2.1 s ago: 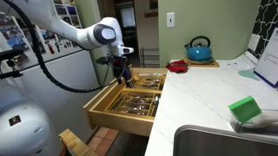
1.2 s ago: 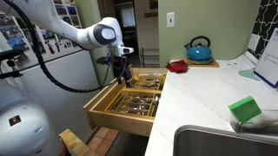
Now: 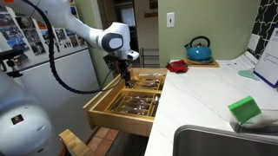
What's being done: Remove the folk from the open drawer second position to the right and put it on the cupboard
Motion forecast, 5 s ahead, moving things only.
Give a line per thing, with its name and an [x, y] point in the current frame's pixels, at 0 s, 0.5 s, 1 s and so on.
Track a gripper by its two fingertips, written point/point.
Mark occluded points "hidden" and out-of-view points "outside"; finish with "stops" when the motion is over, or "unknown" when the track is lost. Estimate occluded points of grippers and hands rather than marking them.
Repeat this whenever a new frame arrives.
gripper: [127, 85]/[123, 79] [127, 83]/[123, 76] [127, 85]/[125, 77] [130, 93]/[130, 86] [130, 97]/[132, 92] [133, 100]/[134, 97] [135, 106]/[136, 103] [136, 106]/[136, 104] [135, 107]/[136, 104] stops

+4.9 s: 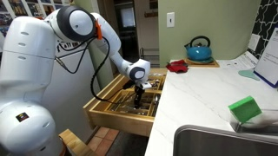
silver fork: [136, 107] [136, 107] [136, 107] [136, 107] [136, 107] [136, 107] [136, 107] [136, 107] [136, 107] [136, 107] [136, 101]
gripper: [136, 108]/[137, 105] [137, 108]/[137, 106] [137, 107]/[137, 106] [138, 104]/[138, 104] [136, 105]/[137, 103] [136, 107]/[136, 105] [136, 108]/[137, 106] [137, 107]/[137, 106] [137, 108]/[137, 106] [137, 107]/[137, 106] [136, 102]/[136, 101]

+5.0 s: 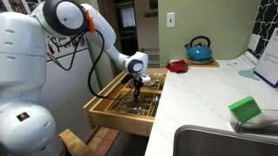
silver fork: [136, 101] [136, 87] [135, 75] [140, 68] [152, 67] [166, 70] [174, 73] [176, 77] stops
gripper: [136, 102]/[136, 101] [137, 89]/[137, 88] [137, 74]/[137, 73] [140, 72]/[140, 71] [151, 67]/[152, 67] [167, 71]/[168, 71] [174, 75]/[176, 75] [175, 78]/[177, 78] [174, 76]/[180, 76] [173, 70]/[181, 68] [167, 62]/[173, 60]

